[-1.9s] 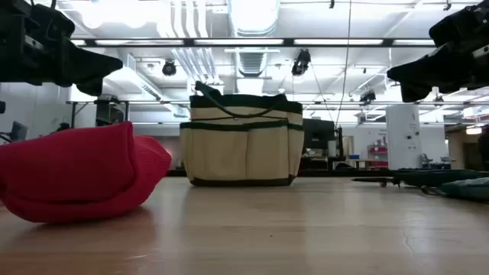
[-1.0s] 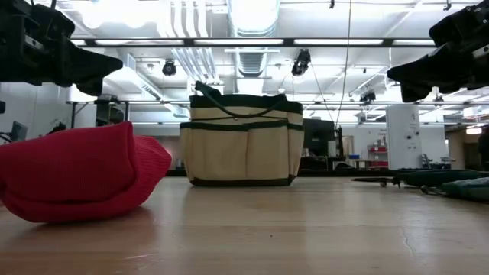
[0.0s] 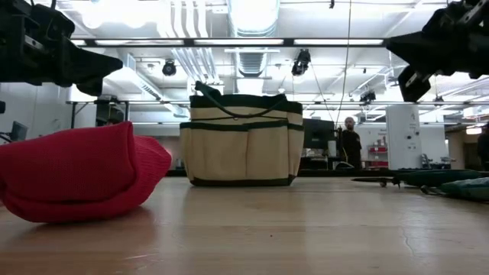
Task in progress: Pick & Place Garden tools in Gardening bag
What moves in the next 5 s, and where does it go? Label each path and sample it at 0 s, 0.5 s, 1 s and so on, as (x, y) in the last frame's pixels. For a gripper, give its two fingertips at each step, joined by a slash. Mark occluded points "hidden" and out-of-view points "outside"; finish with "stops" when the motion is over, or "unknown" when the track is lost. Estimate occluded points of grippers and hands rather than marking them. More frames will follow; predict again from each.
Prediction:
red folded gardening gloves: (81, 173) (81, 173) (81, 173) (81, 173) (82, 172) (89, 165) (117, 128) (145, 92) (193, 29) (213, 20) (218, 28)
robot's right gripper: (387, 44)/(385, 46) outside outside outside (83, 100)/(113, 108) (111, 147)/(126, 144) (123, 138)/(124, 138) (175, 61)/(175, 61) outside outside (233, 3)/(233, 3)

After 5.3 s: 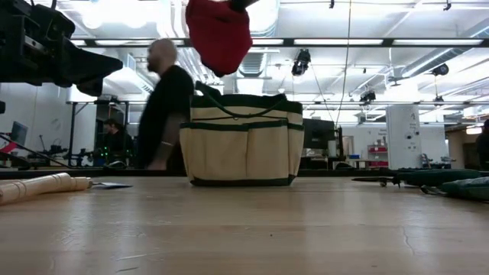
red folded gardening gloves: (219, 34) (224, 49) (229, 64) (233, 74) (238, 84) (238, 88) (238, 91) hidden hidden hidden hidden
robot's right gripper: (235, 11)/(235, 11) (237, 28)/(237, 28) (239, 43)/(240, 43) (241, 54)/(242, 54) (245, 62)/(245, 62) (248, 72)/(248, 72) (246, 72)/(246, 72) (245, 72)/(248, 71) (254, 65)/(259, 63) (301, 61)/(301, 60) (350, 106)/(350, 104)

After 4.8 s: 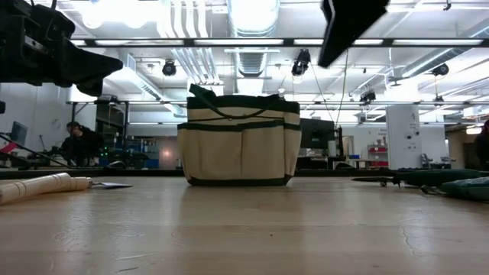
green pruning shears with strap: (468, 189) (468, 189) (468, 189) (468, 189) (468, 189) (465, 190) (457, 192) stops
robot's right gripper: (323, 70)/(321, 69) (388, 143)/(389, 140) (422, 177)/(424, 172) (428, 197)/(430, 192) (414, 192)/(414, 192) (393, 179)/(393, 179) (357, 126)/(357, 126) (354, 125)/(354, 125) (345, 167)/(349, 166) (347, 185)/(352, 184) (348, 193)/(350, 192)

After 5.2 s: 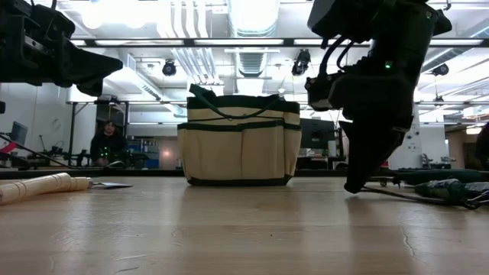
green pruning shears with strap: (456, 192) (426, 187) (395, 166) (385, 147) (331, 126) (312, 106) (316, 88) (316, 73) (300, 72) (295, 73) (294, 79)
robot's right gripper: (350, 193)/(350, 193) (322, 147)/(322, 147) (314, 81)/(314, 81) (313, 43)/(314, 43) (315, 15)/(315, 15) (306, 2)/(307, 2) outside outside outside outside outside

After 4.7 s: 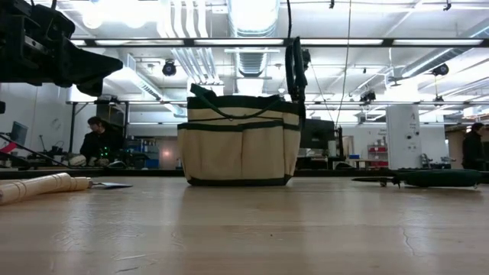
green pruning shears with strap: (296, 79) (292, 78) (287, 78) (281, 81) (275, 84) (277, 80) (278, 80) (281, 81) (291, 85) (301, 93) (306, 98)
robot's right gripper: outside outside outside outside (259, 3)/(259, 3) outside outside outside (280, 5)/(280, 5) (310, 13)/(310, 13) (303, 13)/(304, 13)

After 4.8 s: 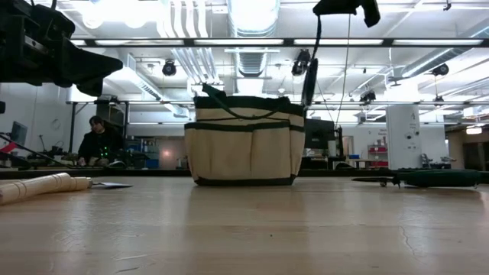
green pruning shears with strap: (308, 98) (304, 99) (299, 100) (297, 99) (299, 93) (297, 101) (301, 111) stops
robot's right gripper: (313, 12)/(313, 12) (287, 19)/(287, 19) outside (290, 14)/(290, 14) (295, 18)/(295, 18) (289, 14)/(289, 14) (289, 33)/(289, 33) (285, 23)/(288, 27) (292, 7)/(297, 17) (321, 33)/(325, 41) (360, 90)/(363, 94)

